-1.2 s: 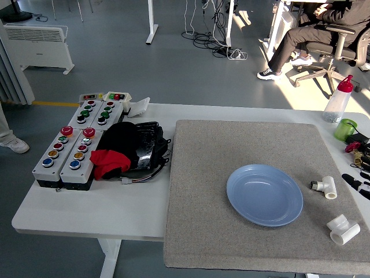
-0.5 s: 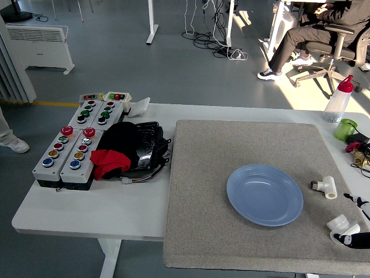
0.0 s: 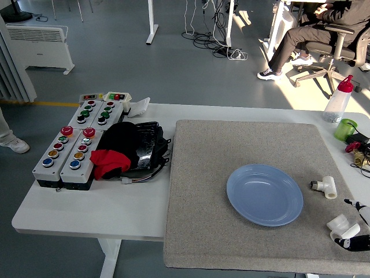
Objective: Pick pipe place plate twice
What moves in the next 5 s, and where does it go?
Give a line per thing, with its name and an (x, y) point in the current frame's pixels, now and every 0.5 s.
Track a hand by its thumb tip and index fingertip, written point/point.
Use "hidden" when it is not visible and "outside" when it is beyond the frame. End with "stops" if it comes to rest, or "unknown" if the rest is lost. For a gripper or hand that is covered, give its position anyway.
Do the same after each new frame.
large white T-shaped pipe fitting: (343, 229) (344, 228) (343, 224) (325, 207) (286, 186) (259, 190) (256, 194) (259, 197) stops
black and white robot hand: (336, 240)/(345, 200) (334, 240)/(338, 209) (332, 233)/(334, 209) (315, 217)/(316, 193) (278, 196)/(277, 173) (254, 198)/(251, 176) (261, 193)/(254, 168) (296, 178)/(290, 152) (311, 183)/(312, 156) (316, 192)/(321, 166) (319, 195)/(321, 174)

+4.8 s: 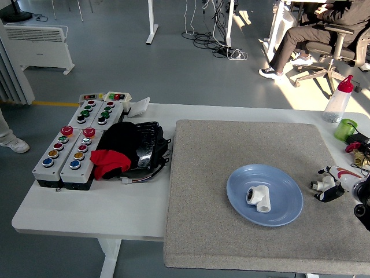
small white pipe tee with metal thread: (325, 186) (327, 186) (319, 175) (298, 169) (281, 181) (282, 186) stops
black and white robot hand: (316, 196)/(319, 172) (324, 194)/(323, 177) (316, 183)/(313, 167) (296, 177)/(291, 160) (278, 189)/(272, 169) (278, 187)/(274, 156) (287, 154)/(293, 120) (313, 118)/(327, 89) outside outside outside

